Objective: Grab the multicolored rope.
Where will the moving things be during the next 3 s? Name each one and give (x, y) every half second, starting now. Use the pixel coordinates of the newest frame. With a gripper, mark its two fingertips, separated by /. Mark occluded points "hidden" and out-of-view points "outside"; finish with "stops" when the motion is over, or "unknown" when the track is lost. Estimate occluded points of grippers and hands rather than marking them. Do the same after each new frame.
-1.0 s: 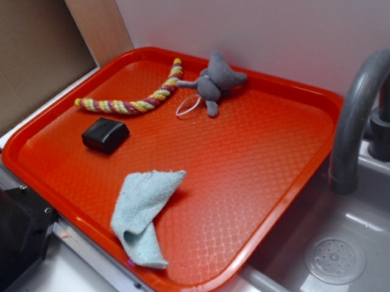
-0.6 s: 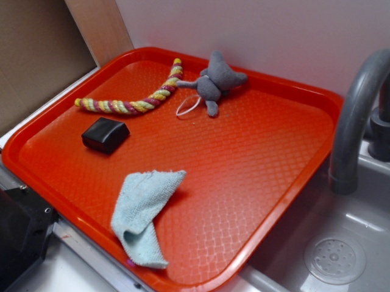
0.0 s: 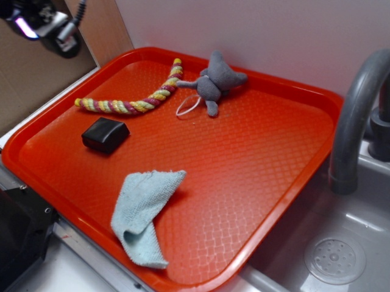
multicolored rope: (140, 103) (140, 103) (140, 103) (140, 104) (141, 105) (127, 109) (86, 69)
robot's right gripper: (43, 31)/(73, 44) (89, 43)/(112, 59) (123, 68)/(143, 85) (141, 98)/(159, 118) (150, 105)/(162, 119) (144, 104)/(152, 113) (93, 49)/(108, 56)

